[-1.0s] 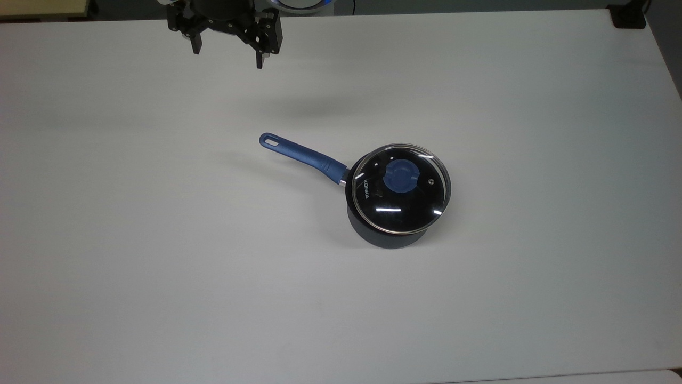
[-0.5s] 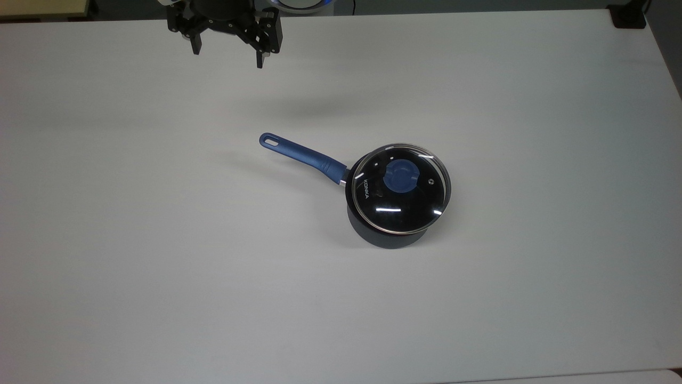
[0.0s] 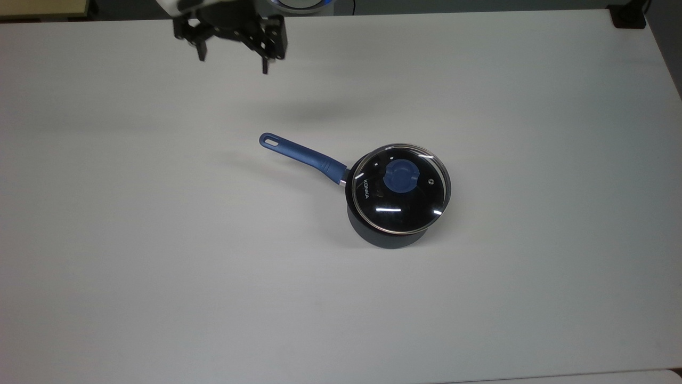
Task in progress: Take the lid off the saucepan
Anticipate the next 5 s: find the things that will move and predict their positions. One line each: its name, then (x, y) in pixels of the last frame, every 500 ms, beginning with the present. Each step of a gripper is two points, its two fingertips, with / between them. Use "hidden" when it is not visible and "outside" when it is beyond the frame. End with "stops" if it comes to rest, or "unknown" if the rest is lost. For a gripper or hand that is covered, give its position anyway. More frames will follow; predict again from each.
glass lid with blue knob: (401, 188) (401, 188) (401, 188) (401, 188) (403, 187) (389, 181) (339, 128) (321, 117) (307, 115) (292, 121) (292, 121)
gripper: (206, 57)/(263, 69) (305, 140)/(359, 147) (363, 172)/(415, 181) (377, 174)/(426, 182) (389, 178)/(421, 182) (375, 172)/(409, 177) (323, 117)/(355, 120) (306, 107)/(336, 111) (294, 104)/(322, 107) (278, 109)/(306, 112) (268, 108)/(311, 115)

